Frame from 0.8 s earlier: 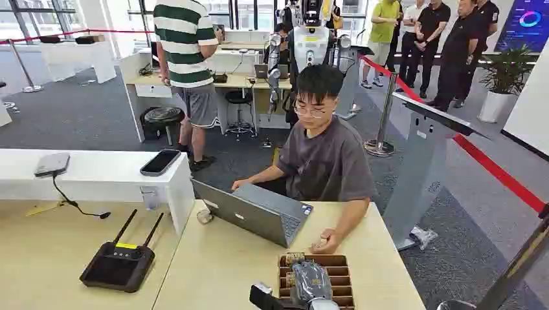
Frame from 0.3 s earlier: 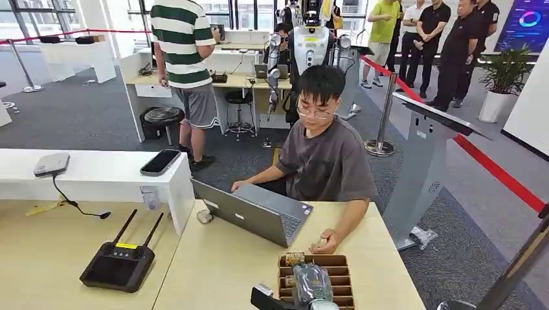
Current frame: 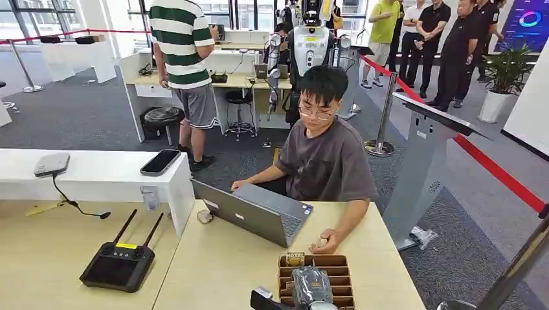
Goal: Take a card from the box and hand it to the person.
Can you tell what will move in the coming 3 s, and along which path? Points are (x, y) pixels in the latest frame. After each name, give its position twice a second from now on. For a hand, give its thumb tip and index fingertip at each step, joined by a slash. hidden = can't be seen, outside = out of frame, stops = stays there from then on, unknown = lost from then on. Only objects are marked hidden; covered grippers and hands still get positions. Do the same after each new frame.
small yellow-brown printed card: (295, 259) (295, 260) (295, 260) hidden hidden hidden (313, 216)
five-fingered robot hand: (289, 282)/(297, 269) (287, 282)/(295, 269) (287, 280)/(294, 267) (279, 262)/(286, 248) (290, 246)/(299, 233) (302, 230)/(311, 217) (309, 221)/(319, 208)
seated person's hand, image right: (323, 236)/(311, 247) (322, 236)/(311, 247) (321, 236)/(311, 247) (321, 236)/(315, 248) (318, 225)/(311, 234) (314, 215)/(307, 220) (312, 209)/(305, 212)

